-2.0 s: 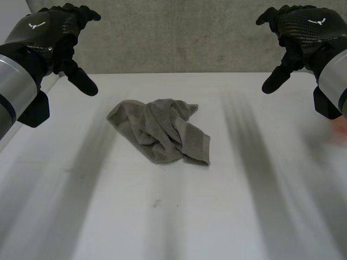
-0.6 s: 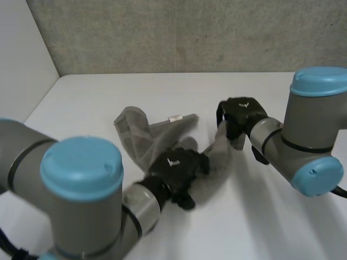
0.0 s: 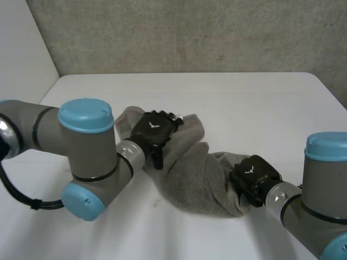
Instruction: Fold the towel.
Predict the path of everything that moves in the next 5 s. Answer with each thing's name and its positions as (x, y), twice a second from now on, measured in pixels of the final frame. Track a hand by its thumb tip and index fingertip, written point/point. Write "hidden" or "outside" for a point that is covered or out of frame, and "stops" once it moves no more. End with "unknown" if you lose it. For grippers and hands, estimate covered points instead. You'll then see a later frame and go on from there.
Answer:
gray towel: (185, 166) (190, 151) (177, 122) (178, 179) (178, 178) (187, 16) (177, 151) (194, 153) (190, 153) (193, 130) (197, 107)
left robot hand: (159, 167)/(181, 122) (164, 138)/(180, 111) (144, 157)/(151, 126) (146, 180)/(157, 124) (131, 173)/(143, 152) (107, 28)/(110, 11) (132, 173)/(139, 155) (116, 185)/(131, 153) (113, 192)/(125, 163) (112, 157)/(124, 125) (111, 121)/(122, 86)
right robot hand: (246, 198)/(233, 179) (249, 136)/(237, 113) (249, 122)/(238, 103) (249, 164)/(235, 145) (250, 171)/(236, 151) (288, 29)/(282, 11) (259, 170)/(245, 150) (297, 169)/(275, 128) (217, 157)/(193, 121) (222, 131)/(202, 102) (227, 106)/(212, 82)

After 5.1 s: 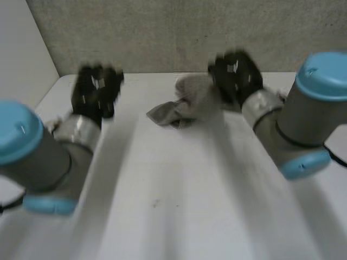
gray towel: (198, 102) (223, 106) (243, 111) (223, 131) (192, 133) (182, 104) (180, 112) (182, 132) (179, 139) (165, 125) (179, 102)
left robot hand: (111, 114)/(121, 79) (148, 136)/(158, 102) (174, 148)/(183, 119) (142, 143)/(146, 123) (117, 130)/(123, 110) (116, 114)/(122, 98) (106, 134)/(112, 118) (96, 155)/(104, 134) (82, 143)/(92, 119) (60, 83)/(74, 57) (86, 43)/(94, 23)
right robot hand: (228, 101)/(214, 79) (248, 97)/(232, 71) (264, 96)/(248, 67) (261, 128)/(243, 103) (252, 121)/(234, 99) (248, 108)/(235, 88) (254, 140)/(242, 123) (263, 157)/(252, 142) (280, 141)/(268, 126) (309, 77)/(292, 59) (283, 40)/(275, 20)

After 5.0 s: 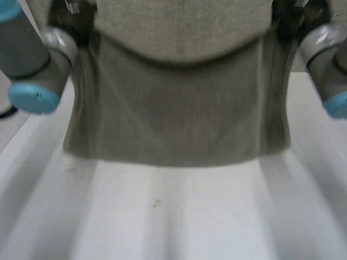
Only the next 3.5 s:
gray towel: (179, 102) (179, 121) (178, 135) (179, 130) (182, 139) (183, 151) (183, 147) (183, 140)
left robot hand: (86, 43)/(94, 23) (92, 108)/(100, 90) (97, 161)/(105, 144) (95, 163)/(102, 145) (84, 173)/(93, 151) (75, 170)/(88, 145) (88, 143)/(100, 119) (100, 133)/(113, 103)
right robot hand: (283, 40)/(275, 20) (270, 109)/(261, 96) (262, 164)/(253, 154) (279, 158)/(269, 145) (298, 164)/(287, 153) (301, 164)/(287, 151) (282, 134)/(270, 111) (264, 120)/(254, 84)

